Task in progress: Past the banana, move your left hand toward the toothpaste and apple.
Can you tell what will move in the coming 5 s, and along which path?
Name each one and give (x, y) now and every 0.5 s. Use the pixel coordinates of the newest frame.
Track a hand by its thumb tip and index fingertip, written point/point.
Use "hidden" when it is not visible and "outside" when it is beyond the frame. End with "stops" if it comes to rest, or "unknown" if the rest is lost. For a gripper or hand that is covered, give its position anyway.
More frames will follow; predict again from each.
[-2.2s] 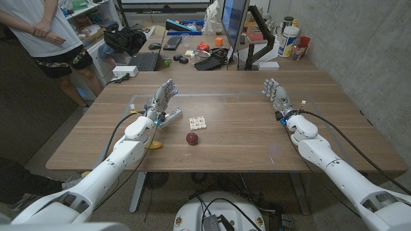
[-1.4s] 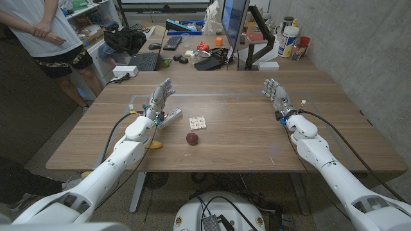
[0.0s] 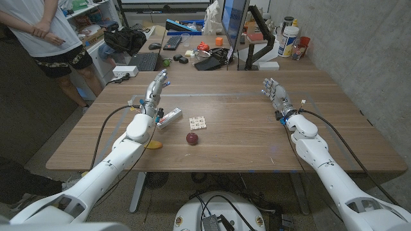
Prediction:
left robot hand: (164, 76)/(165, 70) (165, 73)/(167, 66) (166, 69)/(169, 62) (167, 67)/(169, 60) (167, 66)/(170, 59) (168, 65)/(170, 58) (169, 65)/(171, 58) (171, 65)/(171, 57) (172, 68)/(173, 59) (173, 70)/(174, 61) (175, 73)/(176, 64)

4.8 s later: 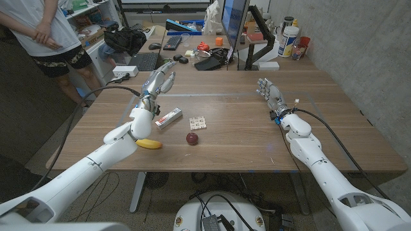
left robot hand: (174, 72)/(175, 62) (175, 74)/(177, 65) (176, 77)/(177, 69) (177, 80)/(179, 71) (177, 82)/(179, 74) (177, 84)/(179, 77) (177, 87)/(179, 79) (177, 89)/(180, 81) (177, 90)/(180, 83) (178, 92)/(181, 85) (178, 94)/(182, 87)

